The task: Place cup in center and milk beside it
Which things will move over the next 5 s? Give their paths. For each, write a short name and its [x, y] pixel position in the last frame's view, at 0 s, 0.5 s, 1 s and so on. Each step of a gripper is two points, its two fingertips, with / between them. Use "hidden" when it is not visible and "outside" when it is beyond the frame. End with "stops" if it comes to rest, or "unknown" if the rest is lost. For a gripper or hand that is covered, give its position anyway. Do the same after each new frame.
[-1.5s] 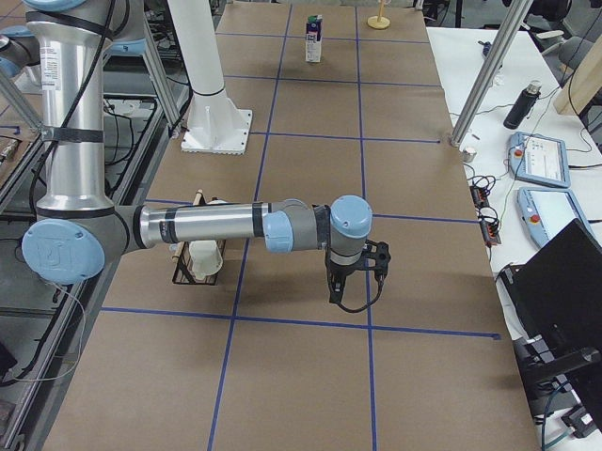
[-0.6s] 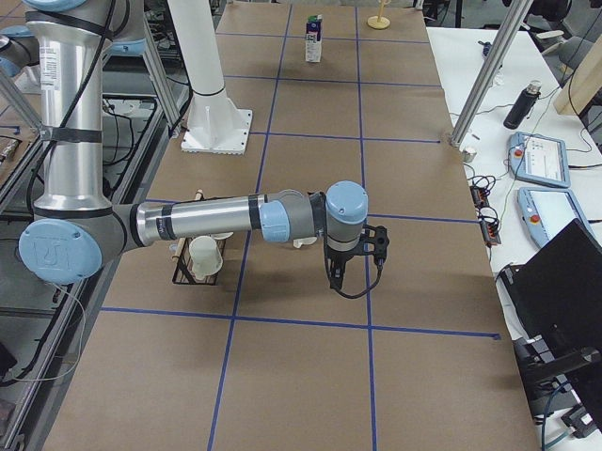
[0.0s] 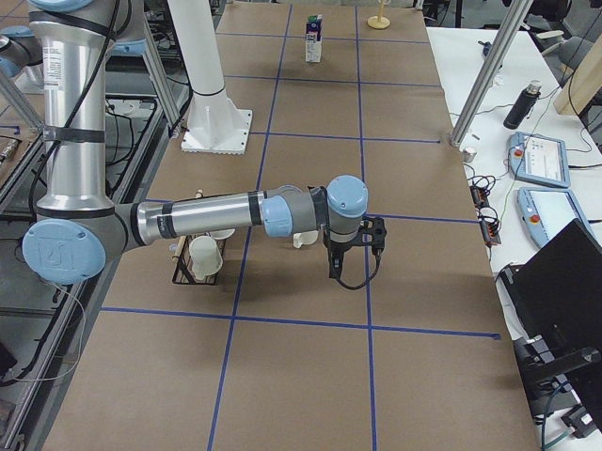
white mug: [306, 229] [306, 229] [306, 229] [306, 229] [306, 229] [306, 229] [306, 229] [307, 229] [310, 221] [314, 194] [318, 153]
robot's right gripper: [336, 242]/[334, 272] [333, 234]/[333, 264] [329, 227]/[333, 255] [322, 214]/[331, 239] [315, 211]/[326, 234] [310, 216]/[321, 235] [309, 224]/[319, 240] [313, 231]/[315, 235] [315, 225]/[315, 226] [321, 192]/[321, 193] [322, 141]/[322, 142]

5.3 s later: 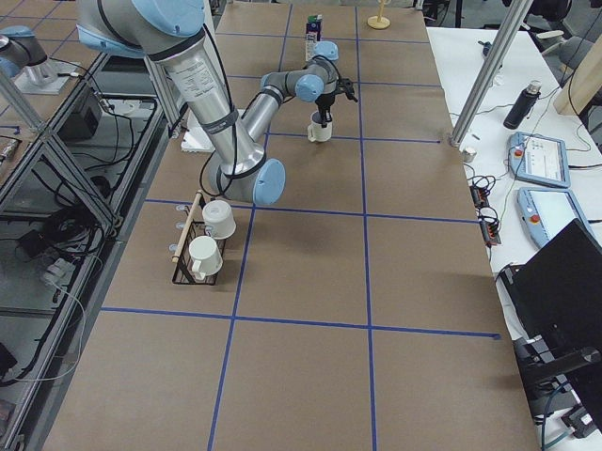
robot's left gripper: outside outside outside outside outside outside outside [326, 4]/[335, 8] [325, 2]/[325, 10] [325, 12]/[322, 20] [321, 15]/[319, 23]
robot's right gripper: [323, 127]/[324, 128] [329, 127]/[329, 128] [331, 126]/[332, 130] [329, 111]/[334, 126] [334, 121]/[338, 139] [340, 152]/[346, 170] [340, 169]/[347, 188] [338, 176]/[345, 194] [338, 178]/[344, 197] [336, 183]/[343, 202] [336, 183]/[343, 202]

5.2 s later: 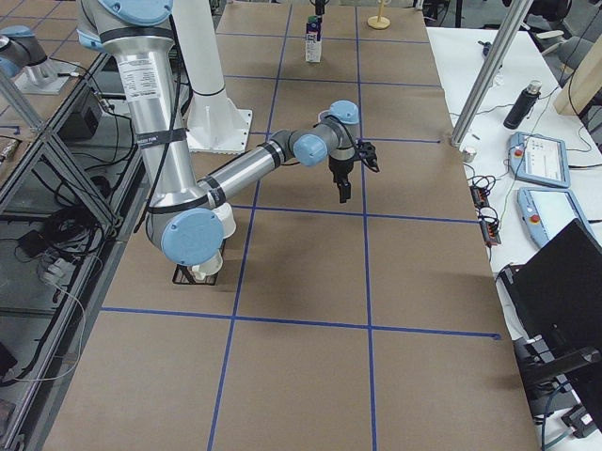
blue and white milk carton: [313, 39] [313, 39] [313, 39] [313, 39] [313, 39] [313, 39] [318, 44] [322, 49] [325, 61] [325, 79] [329, 89]
robot's left gripper: [321, 15]/[318, 23] [319, 14]/[317, 22] [319, 15]/[317, 23] [319, 16]/[317, 24] [319, 17]/[317, 25] [319, 19]/[317, 26] [319, 18]/[317, 25] [329, 18]/[329, 26] [329, 41]/[330, 51] [330, 58]/[332, 68] [338, 70]/[340, 79]
robot's right gripper: [336, 183]/[343, 202] [336, 184]/[342, 202] [336, 184]/[342, 202] [336, 184]/[342, 203] [336, 185]/[342, 204] [336, 185]/[342, 204] [336, 188]/[342, 207] [337, 193]/[343, 212] [338, 198]/[343, 217] [337, 203]/[343, 223] [337, 203]/[343, 223]

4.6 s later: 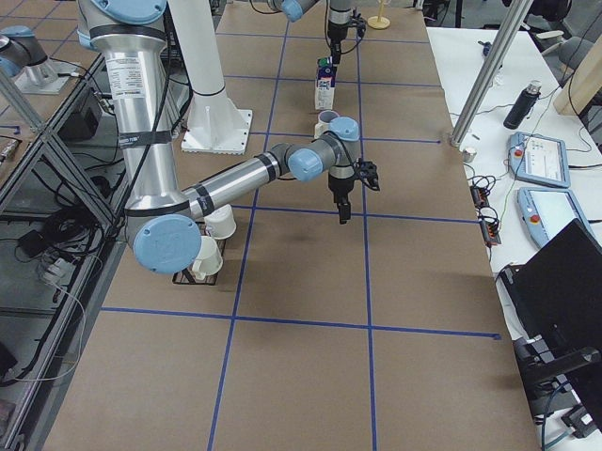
blue and white milk carton: [325, 84] [330, 91] [332, 95] stops
robot's left gripper: [332, 61]/[333, 71] [339, 71]/[340, 80] [338, 73]/[340, 82] [337, 75]/[338, 84] [339, 61]/[340, 71] [348, 32]/[348, 41] [356, 6]/[352, 17] [351, 8]/[346, 16] [343, 11]/[339, 18] [339, 8]/[337, 14] [339, 5]/[335, 12]
robot's right gripper: [337, 203]/[343, 223] [337, 203]/[343, 223] [337, 204]/[343, 223] [337, 204]/[343, 224] [338, 204]/[344, 223] [346, 206]/[352, 226] [353, 218]/[360, 241] [357, 235]/[364, 261] [360, 241]/[366, 268] [366, 238]/[371, 265] [363, 248]/[372, 276]

